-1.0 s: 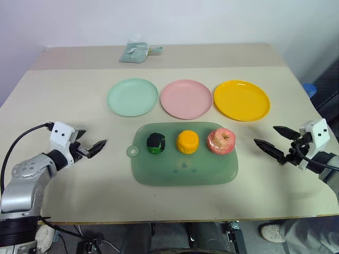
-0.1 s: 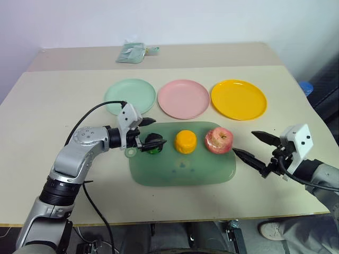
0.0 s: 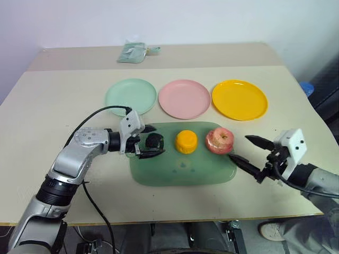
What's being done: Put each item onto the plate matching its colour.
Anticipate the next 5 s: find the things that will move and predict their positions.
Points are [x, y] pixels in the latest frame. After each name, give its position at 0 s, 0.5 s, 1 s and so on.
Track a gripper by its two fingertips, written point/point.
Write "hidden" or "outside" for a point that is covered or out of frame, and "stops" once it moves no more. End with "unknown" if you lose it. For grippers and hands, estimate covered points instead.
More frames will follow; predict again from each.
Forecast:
green and black ball: [155, 143] [157, 140] [146, 111] [140, 89] [136, 90] [136, 90] [134, 91] stops
yellow toy cake: [187, 142] [187, 142] [187, 142] [187, 142] [187, 142] [186, 138] [239, 102] [241, 106] [238, 105] [241, 105] [238, 105]
pink apple: [220, 141] [220, 141] [220, 141] [221, 141] [222, 140] [226, 139] [223, 139] [223, 139] [218, 132] [184, 97] [183, 96]
left gripper: [165, 150]/[157, 129] [161, 150]/[153, 134] [148, 119]/[139, 108] [139, 99]/[122, 89] [149, 152]/[141, 130] [150, 162]/[141, 139] [160, 165]/[151, 141] [163, 168]/[154, 143] [161, 167]/[153, 142] [153, 157]/[141, 136] [113, 135]/[92, 124]
right gripper: [227, 154]/[245, 136] [215, 161]/[231, 142] [211, 160]/[226, 140] [203, 155]/[218, 135] [177, 146]/[192, 126] [177, 143]/[193, 128] [225, 104]/[237, 94] [209, 123]/[226, 105] [206, 135]/[221, 119] [172, 94]/[185, 84] [222, 127]/[240, 113]

